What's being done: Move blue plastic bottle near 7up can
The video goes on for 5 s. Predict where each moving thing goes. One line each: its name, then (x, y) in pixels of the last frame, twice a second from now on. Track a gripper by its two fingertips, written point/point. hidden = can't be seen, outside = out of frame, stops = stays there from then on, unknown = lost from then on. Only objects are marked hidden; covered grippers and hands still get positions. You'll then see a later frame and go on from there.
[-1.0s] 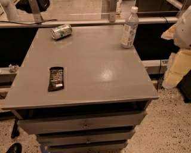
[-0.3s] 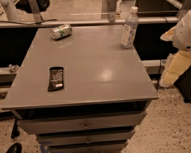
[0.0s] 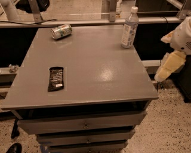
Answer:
clear plastic bottle with blue label: (130, 29) (130, 29) (130, 29) (130, 29) (130, 29) (130, 28) (129, 23) (128, 19) (128, 19) (122, 13) (113, 9)
robot gripper with yellow fingers: (158, 79)/(162, 40) (152, 65)/(165, 35) (144, 52)/(162, 29) (134, 43)/(152, 25) (126, 37)/(143, 24) (122, 33)/(133, 25) (121, 26)/(128, 21) (120, 22)/(126, 16) (120, 22)/(126, 16) (115, 16)/(120, 11) (105, 13)/(111, 7)

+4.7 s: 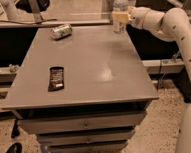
clear plastic bottle with blue label: (121, 11) (109, 8) (99, 10) (90, 13) (83, 14) (78, 17) (75, 19) (74, 20) stops
robot gripper with yellow fingers: (113, 15)/(118, 9) (102, 12)/(107, 6) (92, 13)/(97, 8) (83, 16)/(88, 11) (76, 18)/(81, 13) (72, 20)/(77, 15) (69, 21)/(74, 16) (67, 22)/(72, 17) (67, 23)/(72, 18) (65, 24)/(74, 17) (67, 26)/(81, 15)

